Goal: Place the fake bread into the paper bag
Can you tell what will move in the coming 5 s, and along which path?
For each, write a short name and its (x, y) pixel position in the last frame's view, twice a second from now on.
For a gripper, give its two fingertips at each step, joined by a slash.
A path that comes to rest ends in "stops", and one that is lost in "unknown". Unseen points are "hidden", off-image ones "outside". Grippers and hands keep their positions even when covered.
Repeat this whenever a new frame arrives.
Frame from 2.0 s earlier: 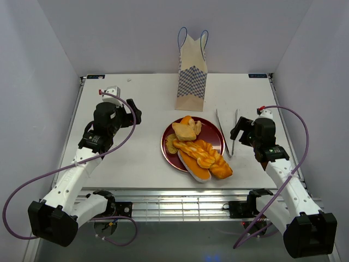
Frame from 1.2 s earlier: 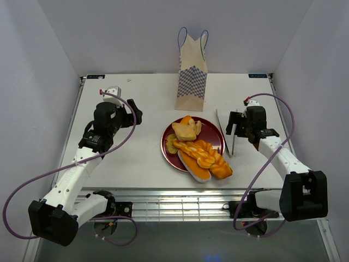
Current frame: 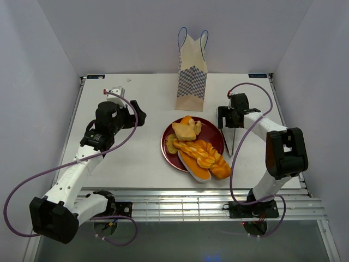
robot's right gripper: (221, 126)/(236, 125) (222, 127)/(238, 126) (223, 127)/(239, 127) (220, 127)/(236, 126) (222, 128)/(237, 127) (224, 133)/(239, 132) (222, 135)/(238, 136) (224, 135)/(240, 136) (225, 135)/(239, 136) (226, 136)/(238, 137) (228, 130)/(241, 130)

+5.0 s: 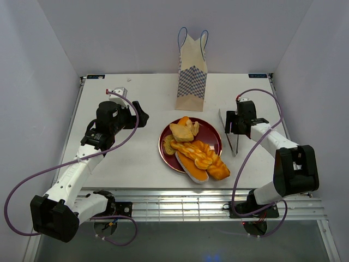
metal tongs: (231, 133) (231, 133) (231, 133) (231, 133) (231, 133) (231, 132) (233, 125) (234, 120) (227, 120) (212, 126) (205, 128)
robot's right gripper: (228, 130)/(241, 130) (227, 130)/(243, 131) (225, 135)/(240, 135) (224, 136)/(239, 137) (225, 136)/(237, 136) (227, 135)/(236, 135) (229, 127)/(239, 128) (230, 121)/(240, 122) (221, 124)/(231, 123) (209, 130)/(219, 127) (202, 132)/(211, 129)

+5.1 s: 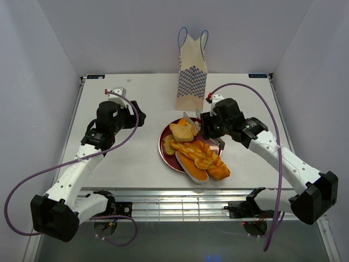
metal tongs: (203, 128) (202, 132) (203, 133) (206, 130) (207, 116) (207, 94) (205, 73) (206, 61) (209, 59) (208, 63) (209, 71)
small pale bread roll: (193, 128) (193, 128) (193, 127) (194, 125) (191, 107) (188, 83) (187, 63) (187, 51) (193, 51) hidden hidden
striped croissant: (182, 133) (182, 133) (182, 133) (183, 132) (194, 129) (200, 124) (196, 128) stops
robot's right gripper: (200, 133)/(209, 130) (199, 137)/(208, 134) (200, 137)/(205, 135) (204, 133)/(207, 132) (204, 121)/(207, 120) (202, 95)/(206, 94) (202, 75)/(205, 75) (202, 62)/(205, 61) (206, 63)/(211, 63) (203, 65)/(210, 65) (205, 71)/(212, 70)

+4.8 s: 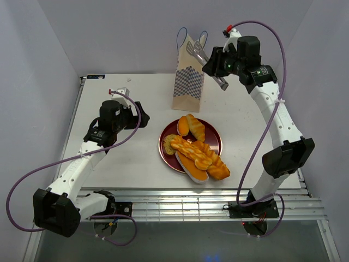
metal tongs: (207, 64) (211, 83) (216, 128) (217, 140) (215, 142) (215, 146) (213, 146) (215, 131) (213, 104) (203, 76) (205, 69)
striped croissant: (196, 128) (196, 128) (196, 128) (196, 128) (196, 128) (196, 128) (196, 127) (196, 109) (191, 76) (183, 47) (188, 42)
robot's right gripper: (203, 68)/(210, 68) (207, 87)/(214, 86) (212, 130)/(219, 128) (213, 143)/(221, 141) (212, 147)/(221, 145) (211, 150)/(222, 147) (211, 150)/(217, 148) (212, 135)/(218, 133) (210, 107)/(216, 105) (199, 79)/(204, 77) (202, 72)/(207, 71)

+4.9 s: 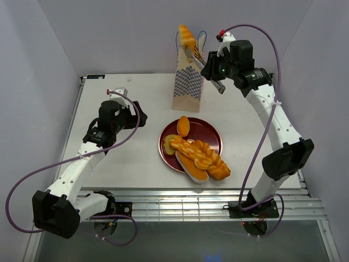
metal tongs: (205, 69) (205, 69) (205, 67) (203, 70) (205, 86) (203, 116) (201, 136) (199, 138) (198, 138) (199, 126) (200, 91)
small oval orange bun: (183, 126) (183, 126) (183, 126) (183, 126) (183, 126) (183, 126) (183, 126) (183, 126) (183, 125) (185, 109) (183, 64)
robot's right gripper: (201, 72)/(207, 71) (202, 73)/(211, 71) (201, 72)/(211, 71) (199, 72)/(209, 70) (201, 89)/(211, 86) (199, 123)/(207, 120) (197, 140)/(207, 138) (195, 141)/(205, 141) (194, 143)/(203, 143) (197, 130)/(203, 130) (197, 95)/(205, 94)

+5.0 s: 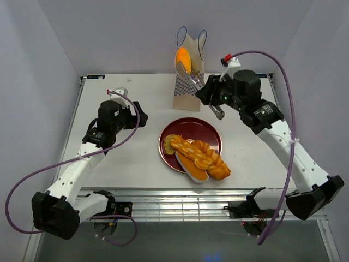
metal tongs: (200, 89) (200, 67) (202, 67) (201, 65) (206, 60) (207, 106) (204, 137) (207, 146) (207, 149) (205, 151) (204, 151)
small oval orange bun: (183, 62) (185, 41) (189, 47) hidden hidden hidden hidden hidden hidden hidden hidden
robot's right gripper: (197, 93)/(205, 91) (197, 70)/(206, 69) (198, 71)/(208, 70) (197, 69)/(208, 68) (203, 65)/(214, 63) (204, 109)/(214, 105) (201, 145)/(209, 140) (205, 153)/(214, 147) (204, 155)/(213, 149) (201, 158)/(210, 152) (202, 158)/(208, 153)

